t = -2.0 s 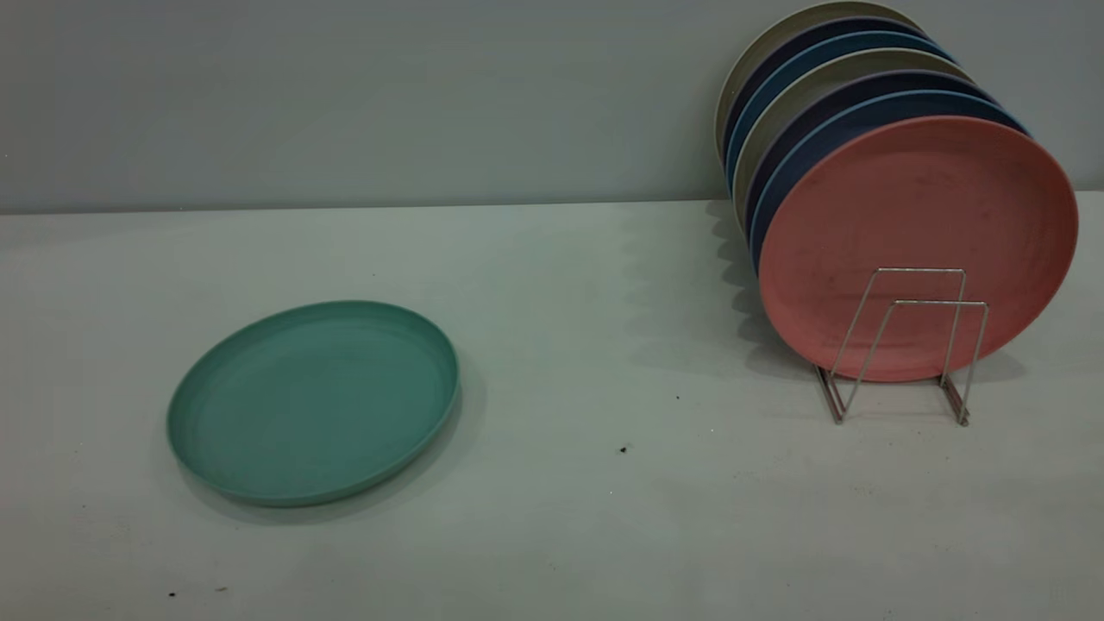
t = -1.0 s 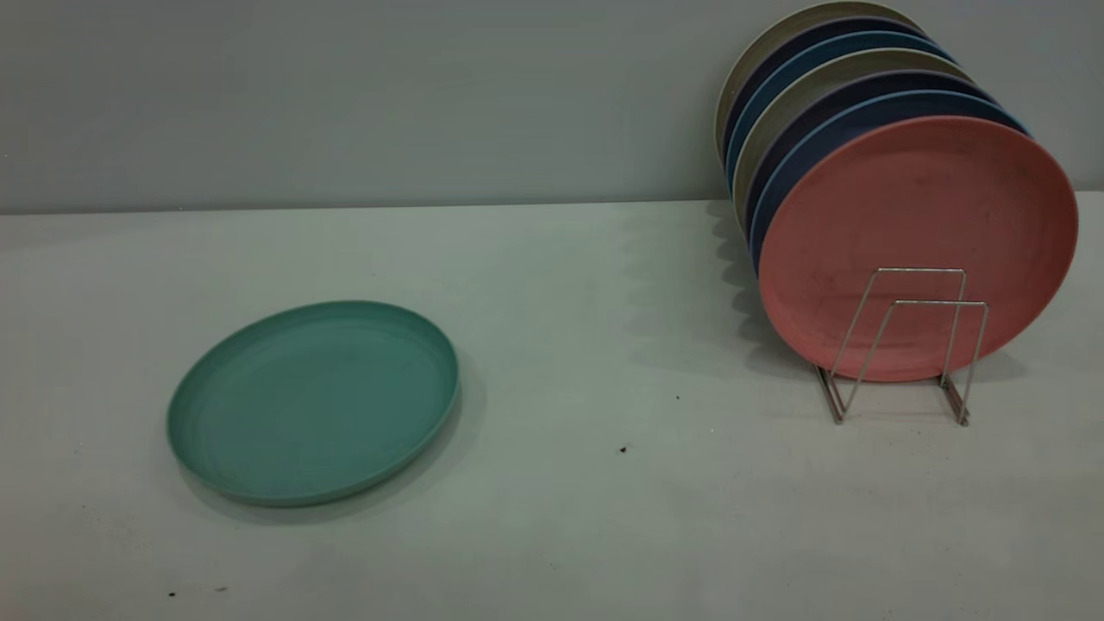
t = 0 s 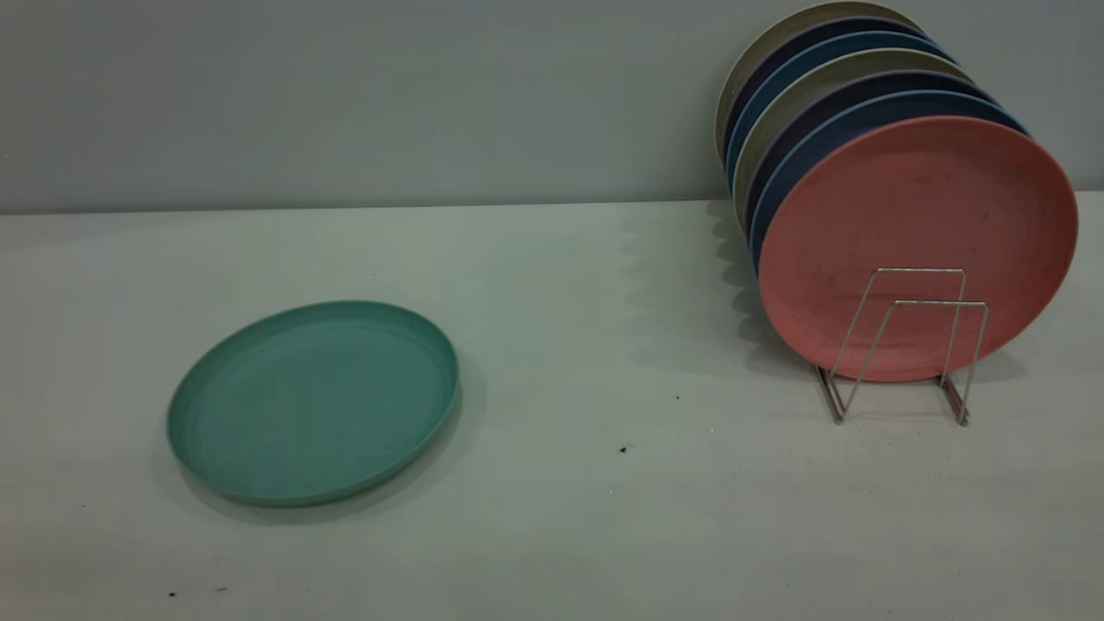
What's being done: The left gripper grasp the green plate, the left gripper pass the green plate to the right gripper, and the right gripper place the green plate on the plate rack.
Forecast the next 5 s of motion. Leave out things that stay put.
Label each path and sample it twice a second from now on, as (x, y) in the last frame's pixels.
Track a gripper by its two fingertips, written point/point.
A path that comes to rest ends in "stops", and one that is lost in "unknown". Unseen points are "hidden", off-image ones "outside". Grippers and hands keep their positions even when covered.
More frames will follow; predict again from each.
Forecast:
green plate: (314, 402) (314, 402) (314, 402) (314, 402) (314, 402) (308, 421) (308, 403) (345, 363) (411, 346) (489, 261) (565, 276)
robot's left gripper: outside outside outside/(73, 358) (104, 448)/(182, 402) (140, 495)/(211, 446) (171, 490)/(179, 485) (166, 425)/(168, 424) (194, 350)/(195, 349) (273, 304)/(274, 303) (345, 250)/(346, 249) (422, 269)/(423, 268)
robot's right gripper: outside outside outside outside outside outside outside (980, 197)/(1037, 215) (848, 308)/(894, 333) (816, 250)/(858, 275) (778, 245)/(813, 276)

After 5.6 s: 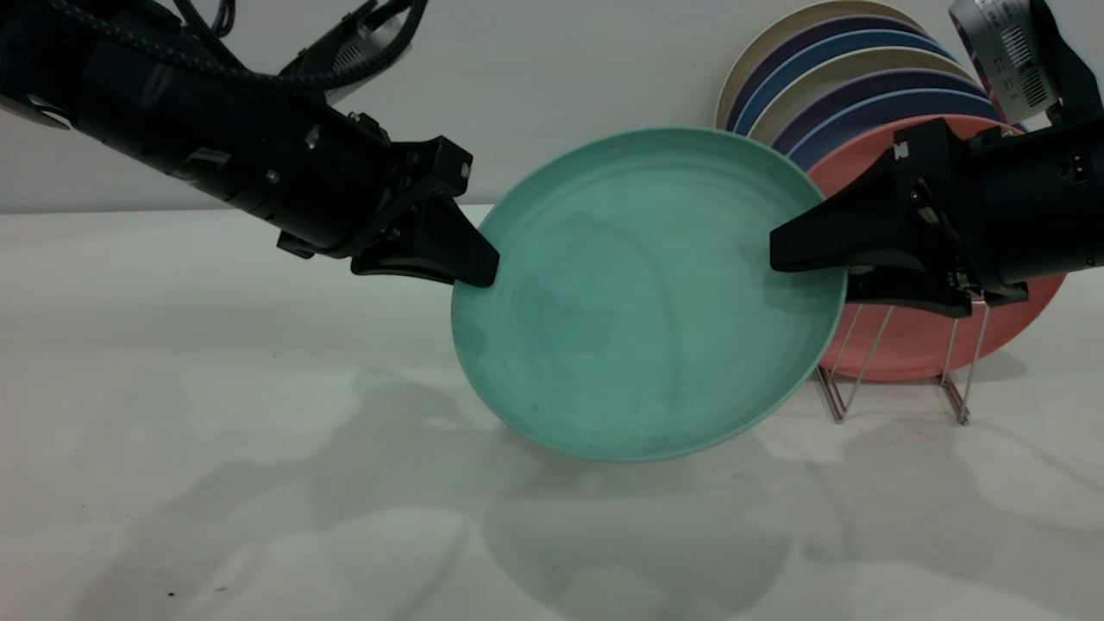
green plate: (650, 293) (658, 287) (666, 282) (672, 298) (719, 368) (883, 395) (935, 307) (977, 205) (952, 133) (974, 136) (963, 126)
robot's left gripper: (490, 269)/(492, 268) (507, 257)/(510, 256) (515, 253)/(537, 244) (451, 267)/(501, 247) (148, 271)/(199, 271) (63, 296)/(127, 302) stops
robot's right gripper: (778, 251)/(809, 281) (790, 267)/(799, 277) (795, 275)/(799, 280) (794, 275)/(799, 279) (811, 331)/(815, 333) (946, 281)/(948, 276) (945, 218)/(944, 210) (991, 66)/(989, 58) outside (977, 4)/outside outside

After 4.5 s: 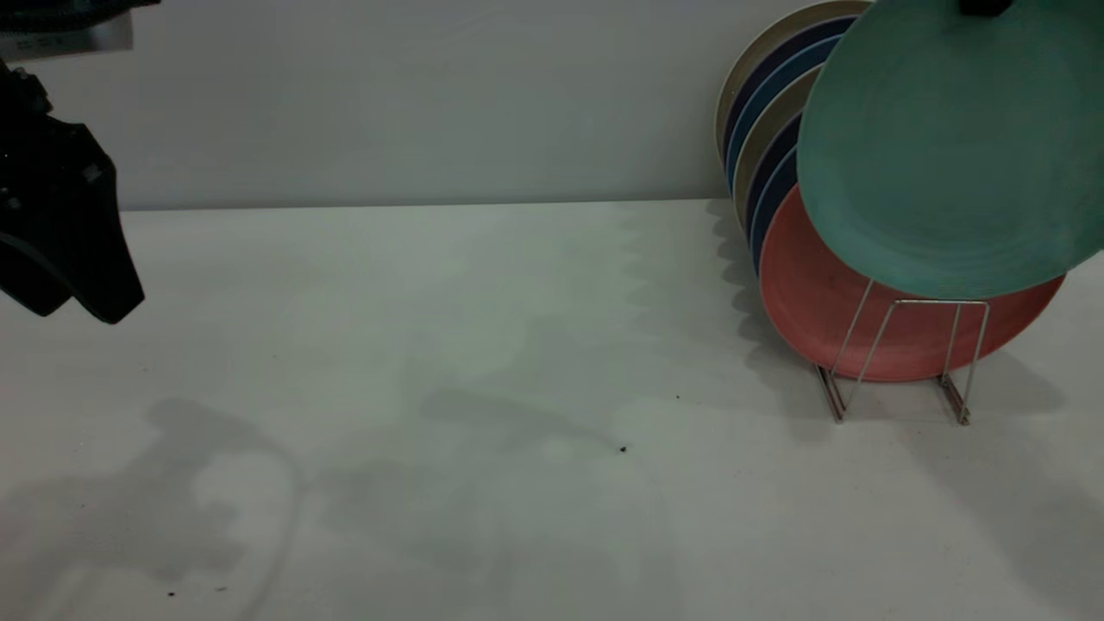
green plate: (975, 136) (962, 128) (957, 159) (950, 184) (942, 233) (933, 279) stops
robot's left gripper: (63, 294)/(127, 300) (63, 293)/(128, 299) (65, 291)/(129, 297) (66, 289)/(130, 295) (67, 288)/(131, 295) (68, 286)/(132, 292) (31, 285)/(111, 286) outside outside outside outside
robot's right gripper: (976, 4)/outside outside (958, 48)/(957, 42) (961, 53)/(959, 43) (963, 80)/(960, 47) (942, 111)/(942, 81) (924, 132)/(958, 122) (1078, 76)/outside outside outside outside

